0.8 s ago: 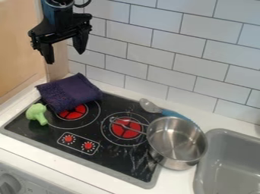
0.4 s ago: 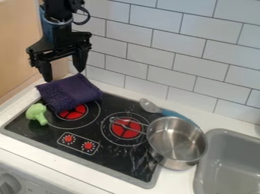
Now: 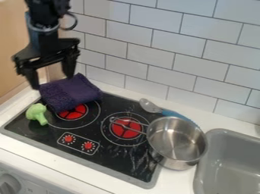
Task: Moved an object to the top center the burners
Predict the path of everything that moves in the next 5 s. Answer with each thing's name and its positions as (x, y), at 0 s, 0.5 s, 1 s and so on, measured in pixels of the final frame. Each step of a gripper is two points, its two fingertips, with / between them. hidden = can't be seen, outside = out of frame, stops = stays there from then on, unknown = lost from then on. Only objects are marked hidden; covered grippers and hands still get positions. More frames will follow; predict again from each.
green toy broccoli: (37, 113) (38, 113) (39, 112) (41, 112) (43, 109) (43, 102) (51, 79) (66, 71) (85, 78) (101, 90) (115, 101)
black robot gripper: (36, 89)/(70, 77) (33, 101)/(66, 90) (30, 113)/(61, 103) (30, 117)/(56, 109) (32, 114)/(54, 108) (32, 107)/(54, 101) (40, 84)/(62, 78) (55, 75)/(76, 70) (74, 81)/(94, 77) (90, 93)/(110, 90) (105, 106)/(124, 102)

